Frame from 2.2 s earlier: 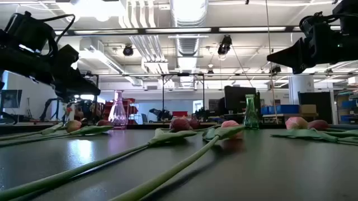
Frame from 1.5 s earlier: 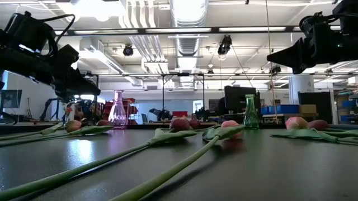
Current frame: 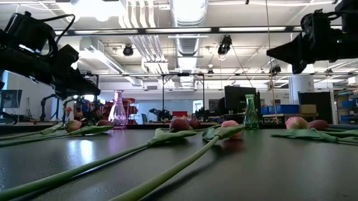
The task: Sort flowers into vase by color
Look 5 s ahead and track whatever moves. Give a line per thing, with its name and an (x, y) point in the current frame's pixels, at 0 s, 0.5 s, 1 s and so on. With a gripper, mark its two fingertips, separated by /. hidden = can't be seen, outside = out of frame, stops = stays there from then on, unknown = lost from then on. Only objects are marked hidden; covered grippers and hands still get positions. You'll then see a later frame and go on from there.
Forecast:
dark red tulip: (337, 129) (337, 129) (337, 129) (337, 129) (337, 129) (337, 129) (337, 129) (336, 127) (285, 88) (245, 56) (243, 51)
pink and yellow tulip: (314, 133) (314, 133) (314, 133) (314, 133) (314, 133) (314, 133) (314, 133) (314, 133) (310, 133) (306, 133) (305, 133)
robot's left gripper: (99, 94)/(99, 93) (99, 94)/(99, 93) (99, 94)/(99, 93) (101, 88)/(101, 88) (102, 88)/(103, 87) (101, 97)/(102, 96) (101, 100)/(101, 99) (101, 101)/(102, 100) (104, 98)/(104, 97) stops
robot's right gripper: (265, 56)/(265, 56) (269, 19)/(269, 19) (261, 51)/(261, 51) (302, 64)/(302, 64) (339, 87)/(347, 91) (357, 111)/outside outside outside (286, 80)/(286, 80) (232, 37)/(232, 37) (241, 36)/(241, 36)

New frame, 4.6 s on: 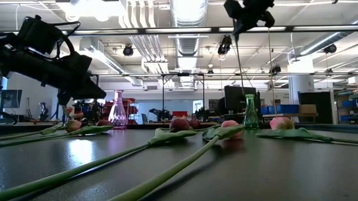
dark red tulip: (238, 50) (244, 51) (246, 60) (248, 72) (249, 81) (252, 82) (252, 83) (252, 83) (248, 75) (236, 55) (224, 35)
robot's left gripper: (105, 96)/(106, 95) (105, 96)/(106, 95) (105, 96)/(106, 95) (104, 99)/(105, 98) (109, 92)/(110, 91) (120, 88)/(121, 87) (122, 86)/(123, 85) (122, 85)/(123, 84) (122, 85)/(123, 84) (121, 87)/(122, 86) (131, 66)/(131, 65)
robot's right gripper: (235, 35)/(235, 35) (241, 37)/(241, 37) (243, 47)/(243, 47) (246, 63)/(247, 63) (244, 58)/(251, 58) (250, 53)/(256, 53) (250, 41)/(250, 41) (257, 41)/(263, 41) (254, 59)/(266, 58) (245, 63)/(251, 64) (234, 20)/(234, 20)

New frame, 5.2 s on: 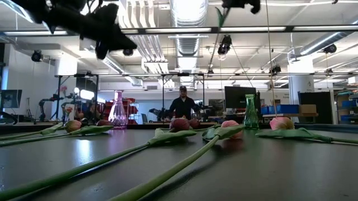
dark red tulip: (219, 27) (172, 7) (152, 11) (150, 11) (135, 23) (128, 34) (123, 45) (121, 56) (120, 68) (120, 78) (121, 80)
robot's left gripper: (137, 44)/(137, 44) (151, 13)/(151, 10) (160, 3)/outside outside (143, 13)/(143, 13) (123, 36)/(123, 36) (126, 34)/(126, 34) (127, 48)/(127, 48) (129, 58)/(129, 58) (124, 67)/(125, 67) (118, 65)/(122, 63)
robot's right gripper: (220, 6)/(221, 6) outside outside outside outside outside outside outside outside outside outside

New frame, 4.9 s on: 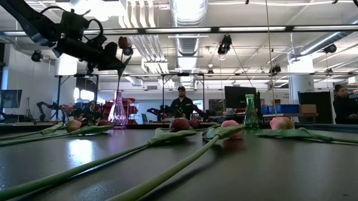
pink tulip: (220, 128) (220, 128) (220, 128) (220, 128) (220, 128) (220, 128) (223, 92) (238, 47) (242, 50) (242, 61) (243, 73)
robot's left gripper: (120, 67)/(124, 65) (106, 58)/(111, 55) (85, 48)/(89, 42) (84, 36)/(83, 32) (81, 33)/(81, 33) stops
robot's right gripper: outside outside (212, 39)/(212, 39) (222, 91)/(222, 91) (218, 114)/(226, 117) (217, 126)/(223, 128) (212, 98)/(212, 98) (234, 30)/(234, 30) (238, 33)/(238, 33) (238, 39)/(238, 39) (239, 52)/(239, 52)

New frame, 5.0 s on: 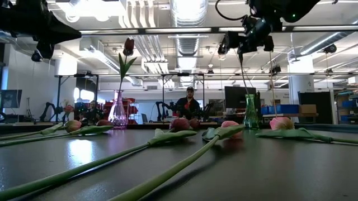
pink tulip: (243, 73) (247, 79) (248, 82) (243, 83) stops
dark red tulip: (70, 133) (70, 133) (70, 133) (70, 133) (70, 133) (70, 133) (70, 133) (70, 133) (71, 133) (78, 128) (99, 74)
robot's left gripper: (81, 35)/(81, 35) (81, 36)/(81, 36) (82, 36)/(82, 36) (82, 36)/(82, 36) (84, 44)/(84, 44) (92, 56)/(92, 56) (92, 73)/(92, 73) (75, 110)/(79, 109) (79, 129)/(89, 129) (96, 130)/(98, 129) (123, 62)/(123, 62)
robot's right gripper: (239, 52)/(239, 52) (244, 62)/(244, 62) (242, 63)/(247, 63) (248, 42)/(255, 43) (251, 29)/(251, 30) (248, 32)/(248, 32) stops

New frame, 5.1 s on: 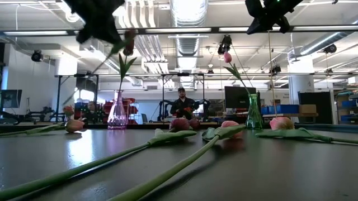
dark red tulip: (103, 61) (110, 55) (117, 48) (121, 53) (122, 63) (119, 73) (116, 82) (114, 83) (116, 86) (113, 86) (112, 85)
robot's left gripper: (121, 45)/(121, 44) (107, 16)/(107, 16) (118, 25)/(118, 25) (129, 34)/(129, 34) (128, 41)/(128, 41) (121, 53)/(121, 53) (116, 61)/(117, 61) (104, 59)/(110, 58) (93, 55)/(97, 51) (84, 50)/(85, 49) (85, 50)/(85, 50)
robot's right gripper: (247, 34)/(247, 34) (247, 33)/(247, 33) (245, 31)/(245, 31) (245, 31)/(245, 31) (245, 31)/(245, 31) (245, 31)/(245, 31) (244, 30)/(244, 30) (243, 27)/(243, 27) (236, 23)/(236, 23) (233, 45)/(235, 47) (216, 97)/(238, 104)

